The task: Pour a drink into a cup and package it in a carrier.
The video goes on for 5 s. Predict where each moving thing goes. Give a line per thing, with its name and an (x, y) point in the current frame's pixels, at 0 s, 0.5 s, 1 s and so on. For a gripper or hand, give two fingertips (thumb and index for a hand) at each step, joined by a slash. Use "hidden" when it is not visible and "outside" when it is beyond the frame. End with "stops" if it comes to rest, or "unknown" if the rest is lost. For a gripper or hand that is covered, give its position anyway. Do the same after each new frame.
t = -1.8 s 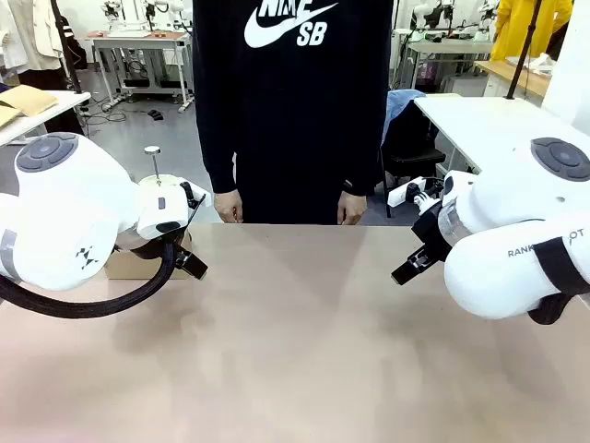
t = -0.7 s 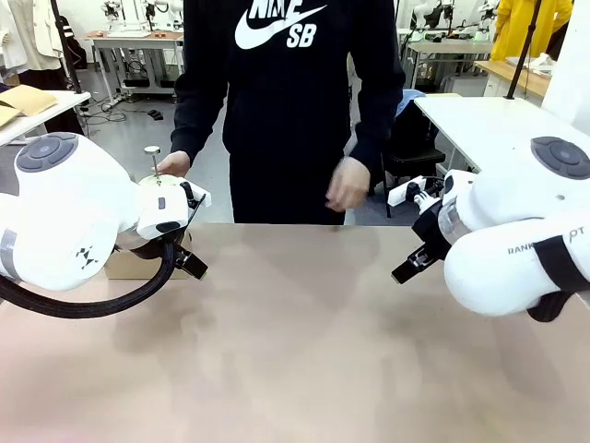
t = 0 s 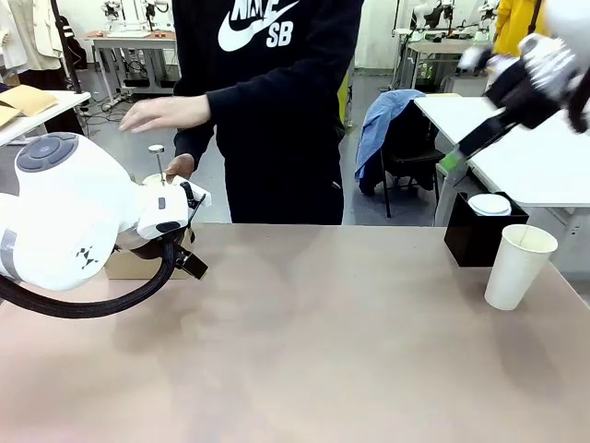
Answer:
glass French press: (167, 209) (167, 209) (167, 209) (167, 209) (167, 209) (167, 209) (167, 209) (167, 209) (167, 209) (167, 209) (177, 152)
right gripper: (442, 167)/(457, 150) (503, 166)/(499, 151) (544, 165)/(531, 151) (552, 164)/(540, 150) outside (571, 283)/(559, 257) (546, 277)/(537, 253) (527, 275)/(525, 251) (510, 273)/(513, 251) (501, 272)/(508, 254) (504, 266)/(512, 249)
hand on the left: (166, 173)/(171, 182) (166, 173)/(171, 182) (166, 173)/(171, 182) (166, 173)/(171, 182) (166, 174)/(171, 182) (166, 174)/(171, 182) (167, 175)/(172, 183) outside outside outside (159, 95)/(162, 108)
hand on the right: (141, 126)/(120, 126) (139, 144)/(119, 147) (138, 155)/(118, 161) (140, 158)/(119, 163) (143, 163)/(123, 168) (144, 165)/(124, 170) (147, 175)/(127, 177) (149, 178)/(130, 179) (150, 180)/(132, 181) (152, 179)/(134, 181) (166, 114)/(145, 115)

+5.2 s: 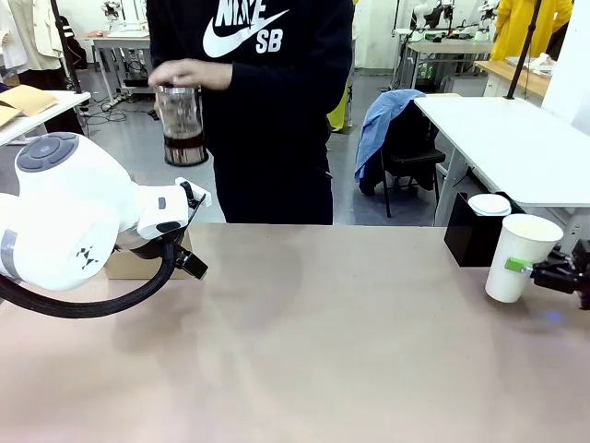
glass French press: (182, 123) (181, 93) (181, 96) (206, 99) (242, 99) (271, 116) (299, 139) (307, 153) (306, 155) (309, 153) (313, 152)
white paper cup: (521, 257) (466, 205) (381, 185) (348, 202) (344, 205) stops
right gripper: (506, 263)/(514, 246) (450, 209)/(461, 196) (362, 187)/(376, 177) (330, 205)/(344, 194) (327, 209)/(340, 197) stops
hand on the left: (159, 95)/(162, 108) (159, 65)/(163, 83) (160, 66)/(164, 84) (188, 64)/(189, 84) (221, 60)/(223, 83) (255, 79)/(256, 98) (290, 103)/(287, 118) (315, 120)/(307, 130) (325, 123)/(315, 129) (331, 123)/(320, 128) (337, 122)/(326, 127)
hand on the right: (172, 81)/(150, 82) (176, 50)/(150, 45) (180, 48)/(155, 36) (212, 52)/(189, 40) (253, 53)/(231, 46) (279, 71)/(271, 69) (301, 93)/(310, 96) (319, 115)/(338, 123) (325, 119)/(344, 131) (329, 121)/(348, 133) (334, 122)/(352, 136)

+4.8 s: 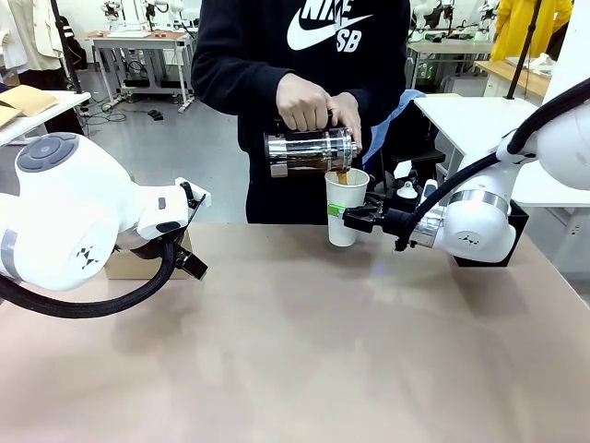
glass French press: (312, 152) (315, 151) (301, 163) (241, 183) (172, 205) (158, 209) stops
white plastic lid: (490, 205) (490, 205) (490, 205) (490, 205) (490, 205) (490, 205) (490, 205) (490, 205) hidden (402, 112) (370, 149)
hand on the left: (335, 123)/(324, 127) (340, 122)/(329, 126) (294, 134)/(292, 146) (233, 144)/(229, 157) (182, 167)/(184, 176) (190, 198)/(188, 204) (212, 219)/(205, 223) (237, 221)/(230, 225) (264, 216)/(263, 222) (301, 203)/(301, 221) (323, 189)/(323, 228)
hand on the right: (332, 122)/(349, 136) (336, 122)/(355, 138) (294, 118)/(307, 127) (246, 135)/(236, 142) (184, 159)/(165, 166) (251, 178)/(247, 187) outside (423, 179)/(442, 183) (459, 161)/(481, 179) (443, 123)/(461, 150) (356, 141)/(366, 158)

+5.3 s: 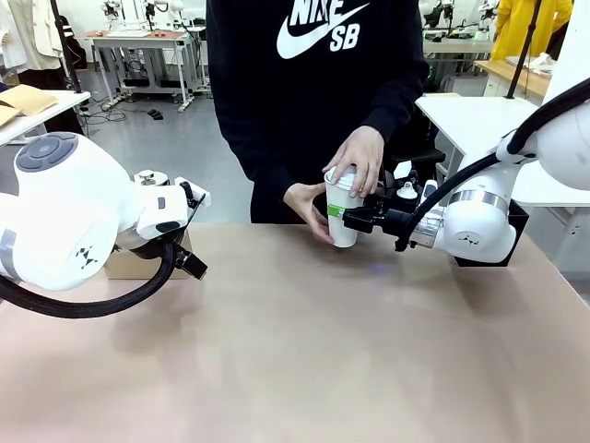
glass French press: (157, 209) (157, 209) (157, 209) (157, 209) (157, 209) (157, 209) (157, 209) (198, 192) (333, 158) (415, 133) (478, 111)
white paper cup: (345, 207) (346, 208) (346, 211) (346, 211) (346, 211) (346, 211) (348, 208) (378, 138) (413, 74) (419, 65) (417, 71)
white plastic lid: (347, 176) (348, 179) (349, 184) (349, 182) (349, 182) (349, 182) (351, 178) (383, 97) (426, 17) (431, 5) (426, 10)
right gripper: (328, 209)/(341, 197) (328, 210)/(341, 198) (329, 212)/(342, 200) (329, 212)/(342, 200) (328, 212)/(341, 200) (328, 212)/(341, 200) (330, 209)/(343, 197) (358, 136)/(374, 128) (394, 67)/(412, 66) (398, 58)/(416, 58) (394, 65)/(412, 64)
hand on the left: (327, 186)/(330, 231) (328, 186)/(333, 235) (329, 188)/(334, 235) (321, 192)/(326, 224) (243, 221)/(235, 224) (170, 179)/(177, 186) (159, 173)/(171, 181) (199, 156)/(210, 165) (319, 132)/(323, 146) (400, 113)/(403, 127) (466, 97)/(470, 109)
hand on the right: (324, 171)/(333, 183) (324, 171)/(329, 190) (324, 177)/(329, 196) (345, 144)/(352, 168) (371, 197)/(377, 202) outside outside (357, 181)/(352, 192) outside outside outside

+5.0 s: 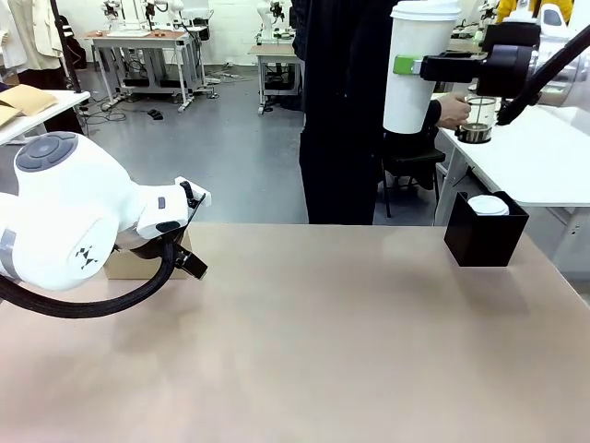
glass French press: (478, 111) (471, 95) (475, 88) (493, 96) (511, 104) (529, 112) stops
cardboard cup carrier: (145, 245) (145, 245) (145, 245) (145, 245) (145, 245) (145, 245) (148, 245) (148, 246) (187, 251) (236, 258) (275, 265)
white lidded cup: hidden hidden (114, 232) (114, 232) (114, 232) (114, 232) (117, 231) (119, 230) (158, 235) (208, 241) (248, 248)
left gripper: (202, 278)/(178, 263) (186, 244)/(156, 233) (148, 174)/(107, 171) (148, 180)/(112, 177) (147, 186)/(116, 184) (147, 192)/(121, 190) (140, 196)/(132, 194) (140, 197)/(134, 195) (181, 200)/(176, 199) (233, 205)/(227, 204) (275, 211)/(269, 211)
hand on the left: (466, 97)/(470, 109) (458, 86)/(461, 95) (463, 84)/(466, 92) (481, 92)/(484, 100) (500, 99)/(503, 108) (518, 107)/(522, 116) (520, 108)/(523, 117) (456, 144)/(451, 145) (427, 153)/(421, 154) (411, 153)/(406, 157) (393, 153)/(388, 158)

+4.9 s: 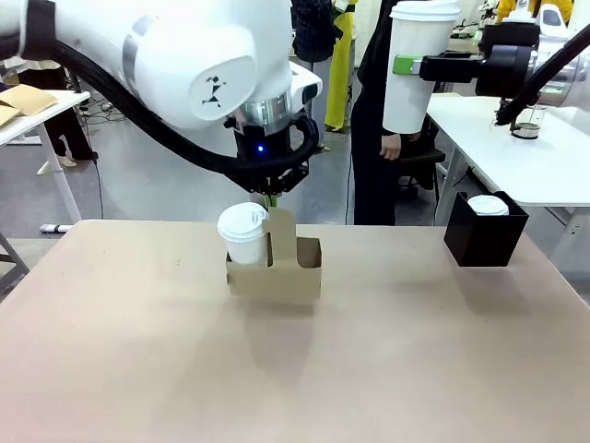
white paper cup: (417, 71) (417, 71) (417, 71) (411, 82) (404, 95) (393, 112) (376, 135) (354, 162) (321, 197) (309, 226) (309, 246)
white plastic lid: (426, 10) (426, 10) (426, 10) (419, 23) (411, 39) (400, 59) (384, 87) (362, 118) (326, 154) (311, 186) (310, 209)
cardboard cup carrier: (275, 263) (276, 274) (278, 286) stops
white lidded cup: (247, 246) (249, 257) (251, 269) stops
left gripper: (274, 209)/(268, 209) (278, 222)/(272, 222) (282, 236)/(277, 236) (286, 224)/(270, 223) (291, 206)/(261, 202) (275, 196)/(242, 189) (229, 198)/(210, 185) (182, 207)/(174, 186) (141, 237)/(144, 203) (122, 255)/(135, 213) (122, 250)/(133, 209)
right gripper: (394, 65)/(412, 64) (394, 65)/(412, 64) (394, 65)/(412, 64) (390, 76)/(407, 74) (386, 91)/(402, 87) (378, 111)/(392, 103) (364, 139)/(376, 125) (344, 170)/(354, 151) (314, 206)/(321, 185) (305, 235)/(307, 212) (304, 257)/(305, 233)
hand on the left: (398, 153)/(394, 159) (372, 152)/(368, 157) (346, 151)/(342, 156) outside outside outside outside (248, 168)/(246, 172) (260, 177)/(259, 182) (270, 188)/(269, 194) (258, 217)/(254, 222)

